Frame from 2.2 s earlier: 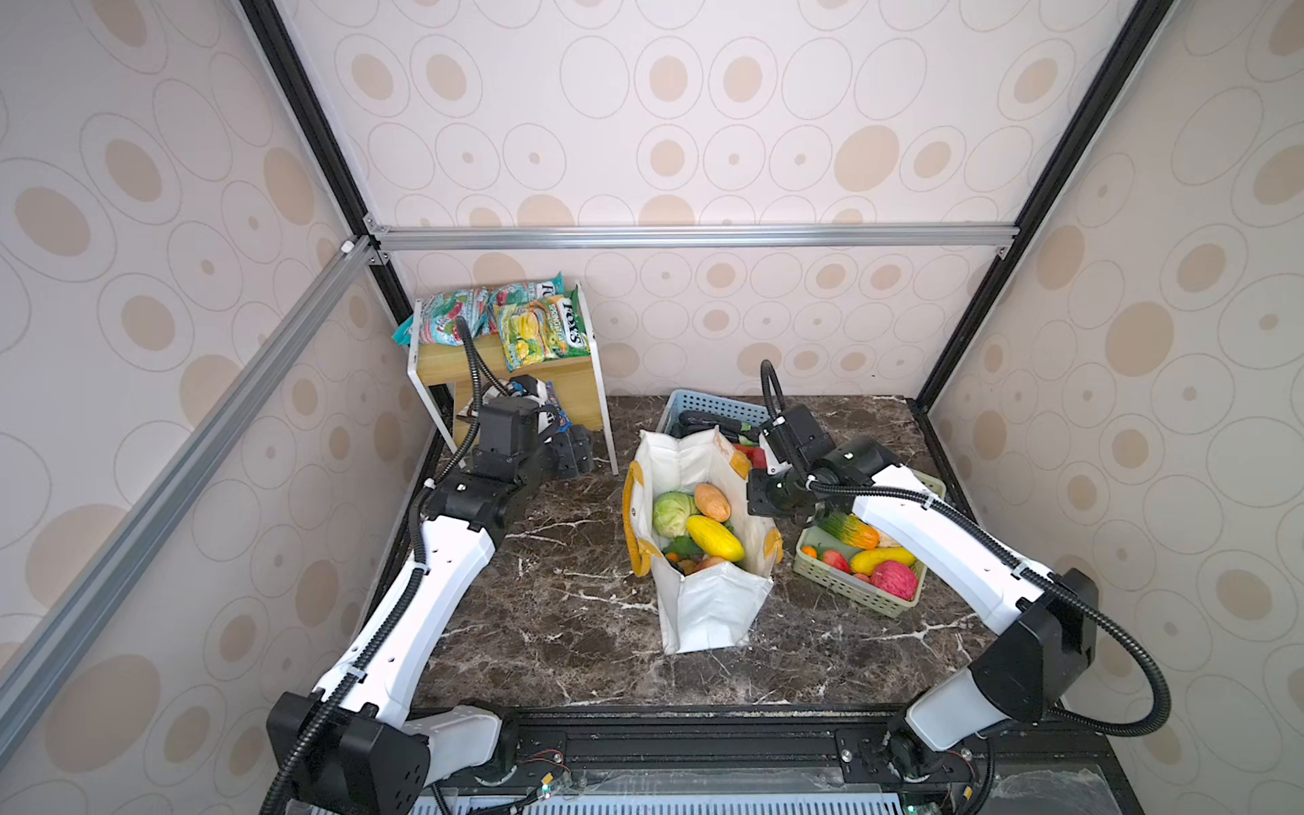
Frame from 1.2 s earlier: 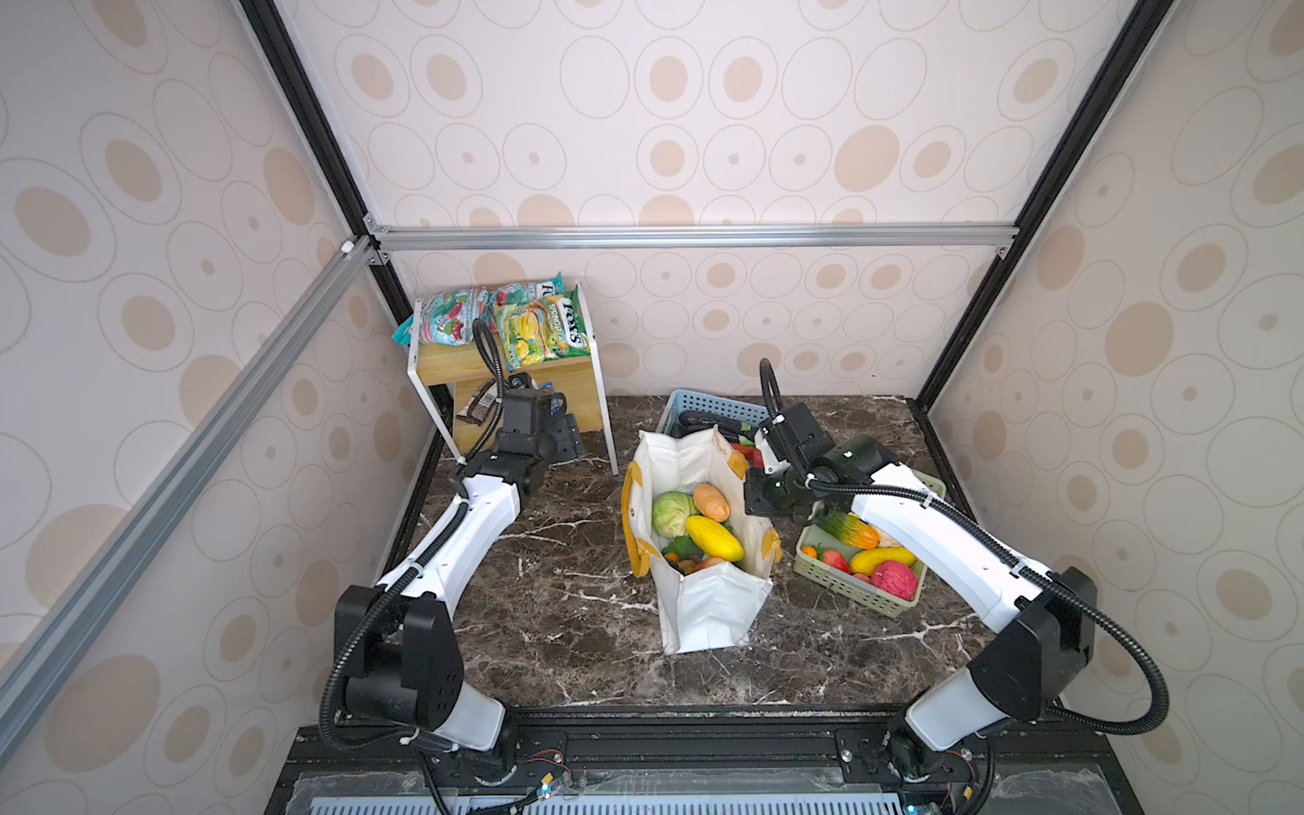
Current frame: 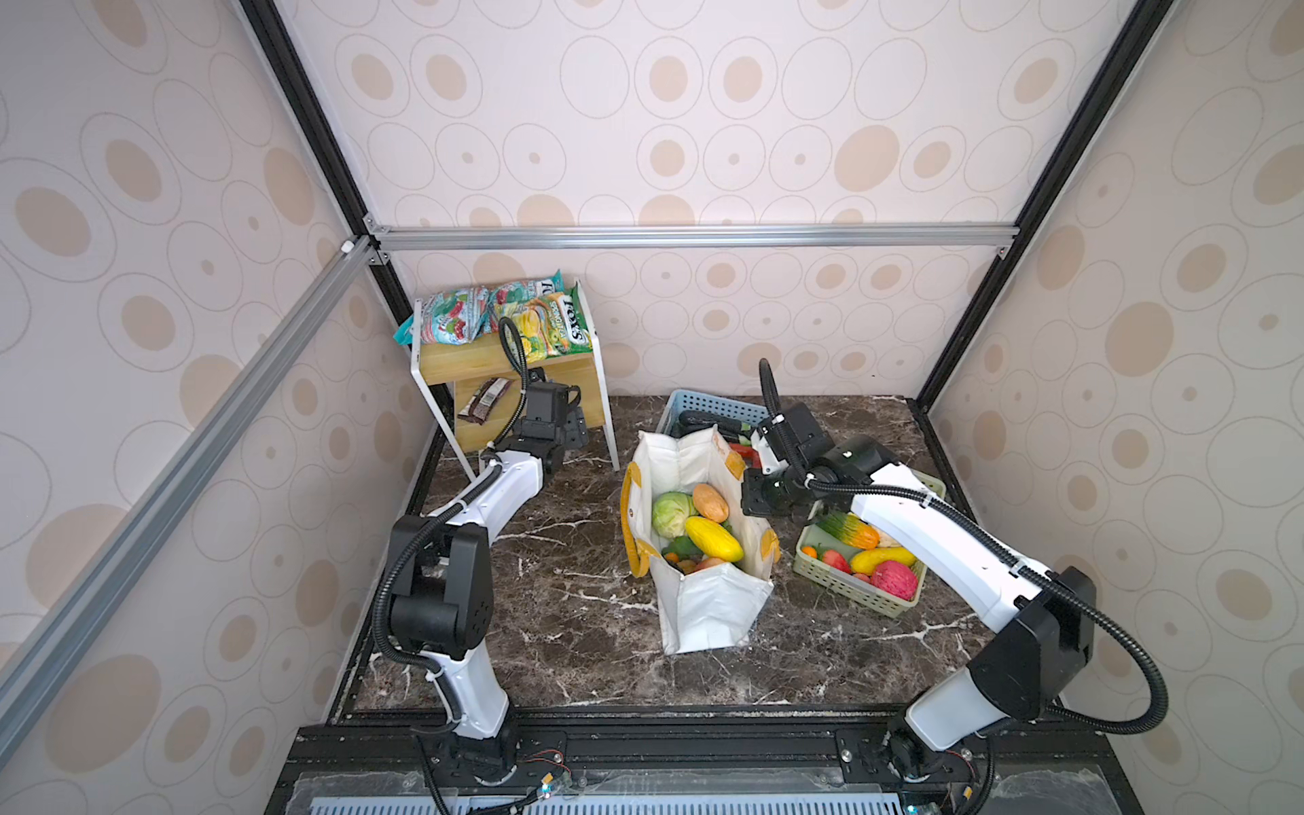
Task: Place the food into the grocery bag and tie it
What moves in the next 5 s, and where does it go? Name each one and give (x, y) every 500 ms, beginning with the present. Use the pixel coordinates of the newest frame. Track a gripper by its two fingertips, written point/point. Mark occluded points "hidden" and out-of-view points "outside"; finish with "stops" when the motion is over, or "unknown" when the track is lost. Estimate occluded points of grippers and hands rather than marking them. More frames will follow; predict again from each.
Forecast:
blue snack packet: hidden hidden hidden (570, 410) (674, 438) (709, 503) (684, 519) (668, 527) stops
left gripper: (583, 424)/(573, 397) (573, 410)/(568, 401) (564, 416)/(560, 407) (575, 430)/(570, 422) (666, 456)/(662, 448) (703, 511)/(699, 503) (699, 535)/(692, 519) (666, 509)/(668, 485) (623, 522)/(619, 497) (623, 549)/(617, 527) (628, 562)/(622, 541)

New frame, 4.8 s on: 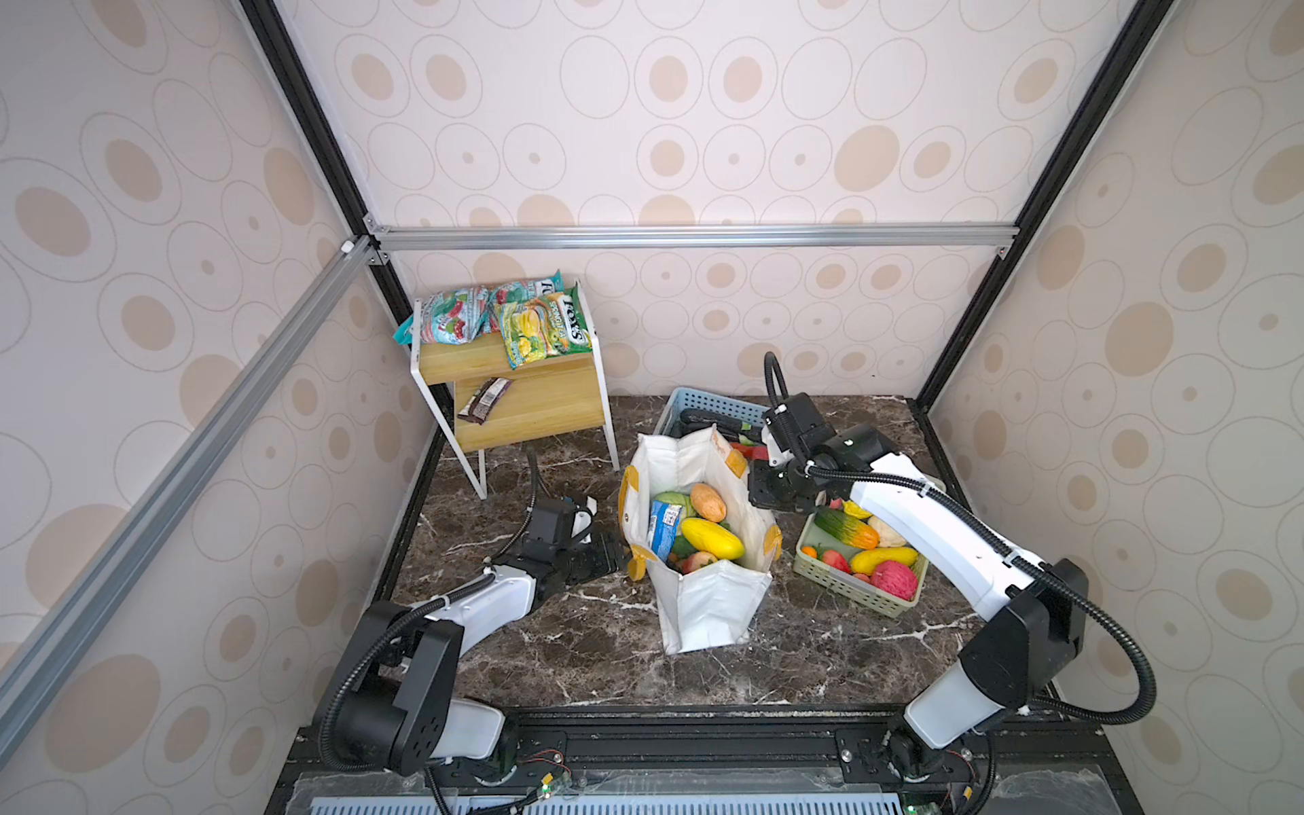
white grocery bag with yellow handles: (701, 540) (701, 540) (701, 540) (701, 540) (701, 540) (706, 538) (695, 536) (682, 540) (674, 551) stops
left gripper: (628, 562)/(621, 542) (630, 560)/(623, 540) (630, 559)/(624, 542) (630, 555)/(626, 544) (630, 552)/(628, 546) (615, 520)/(613, 512) (612, 457)/(610, 449) (639, 418)/(637, 410) (683, 427)/(681, 414) (680, 431)/(677, 410) (667, 430)/(663, 407)
right gripper: (750, 503)/(752, 495) (748, 503)/(754, 491) (810, 487)/(816, 464) (788, 536)/(792, 516) (777, 528)/(779, 514) (781, 526)/(783, 518) (768, 485)/(769, 477) (725, 455)/(725, 447) (673, 461)/(673, 453) stops

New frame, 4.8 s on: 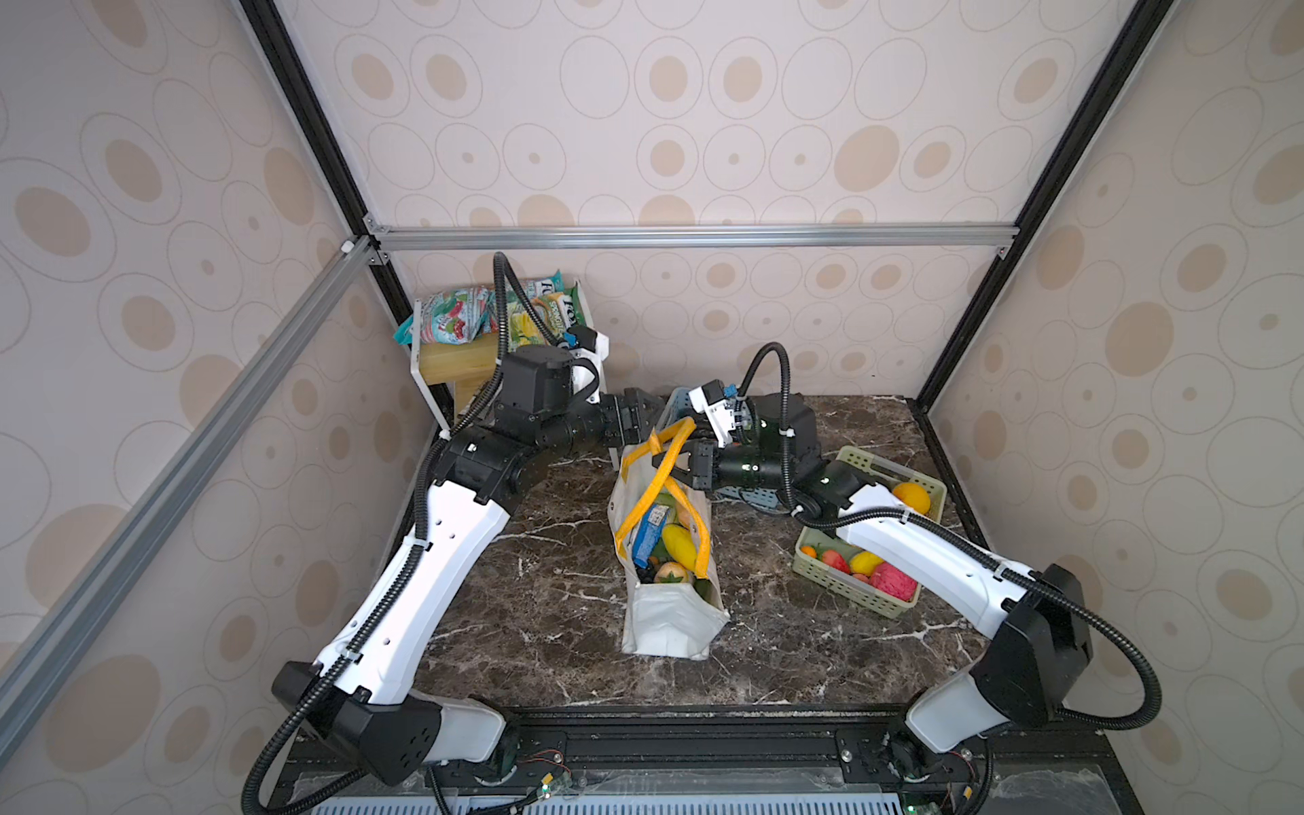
left gripper: (664, 424)/(660, 399) (674, 441)/(670, 422) (663, 450)/(659, 433) (663, 454)/(661, 443) (662, 453)/(660, 445) (658, 450)/(655, 442) (650, 449)/(648, 440) (646, 452)/(644, 444) (594, 458)/(593, 450) (589, 510)/(586, 501) (584, 517)/(580, 501)
right gripper: (670, 471)/(670, 463) (665, 471)/(665, 463) (661, 480)/(664, 466) (678, 504)/(684, 488) (666, 520)/(671, 504) (638, 531)/(643, 515) (616, 521)/(622, 507) (608, 510)/(610, 502) (687, 523)/(688, 515) (768, 522)/(770, 513) (766, 528)/(772, 508)

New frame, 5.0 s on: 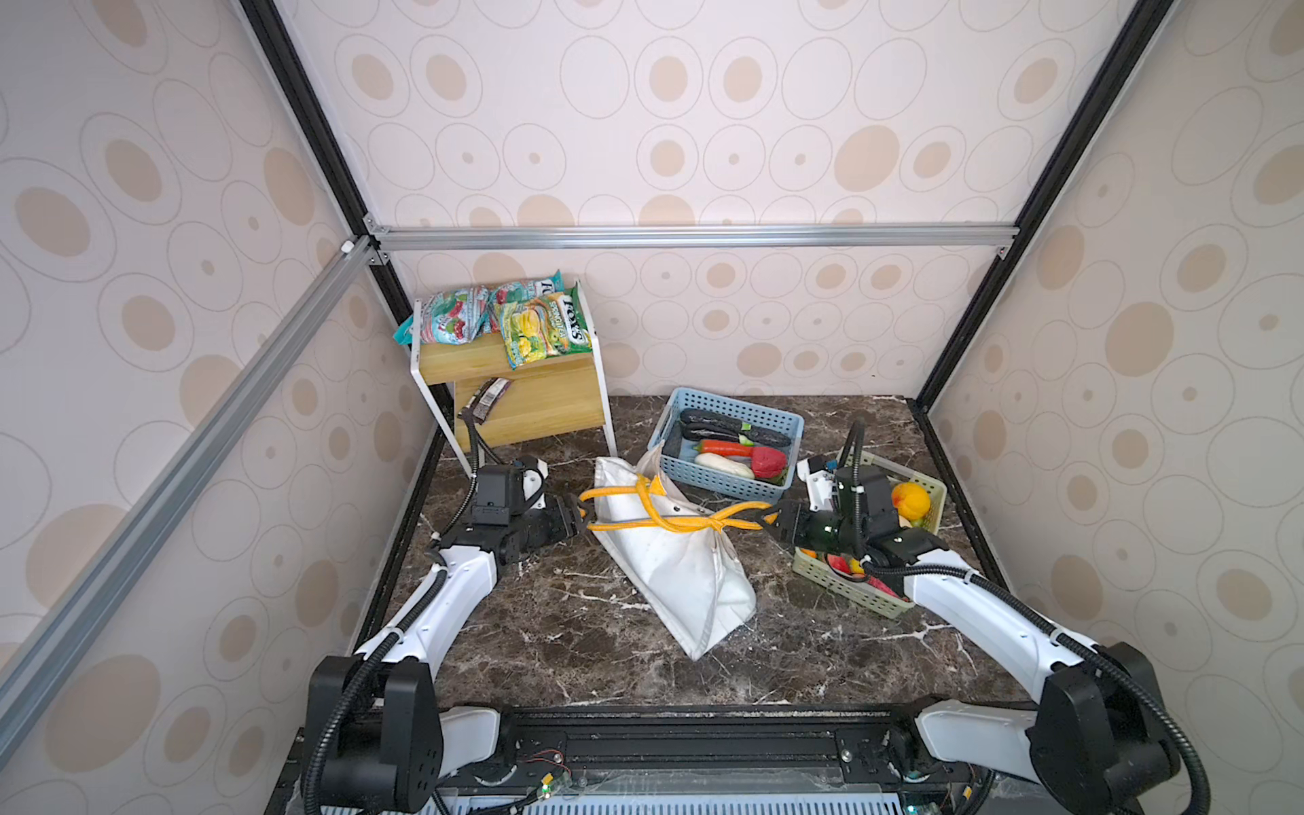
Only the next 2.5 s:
left gripper: (585, 518)/(581, 501) (581, 515)/(573, 493) (558, 524)/(550, 501) (554, 570)/(549, 553) (558, 560)/(554, 543) (562, 550)/(558, 534)
right gripper: (764, 528)/(770, 507) (786, 536)/(793, 511) (805, 522)/(811, 503) (826, 543)/(832, 526) stops

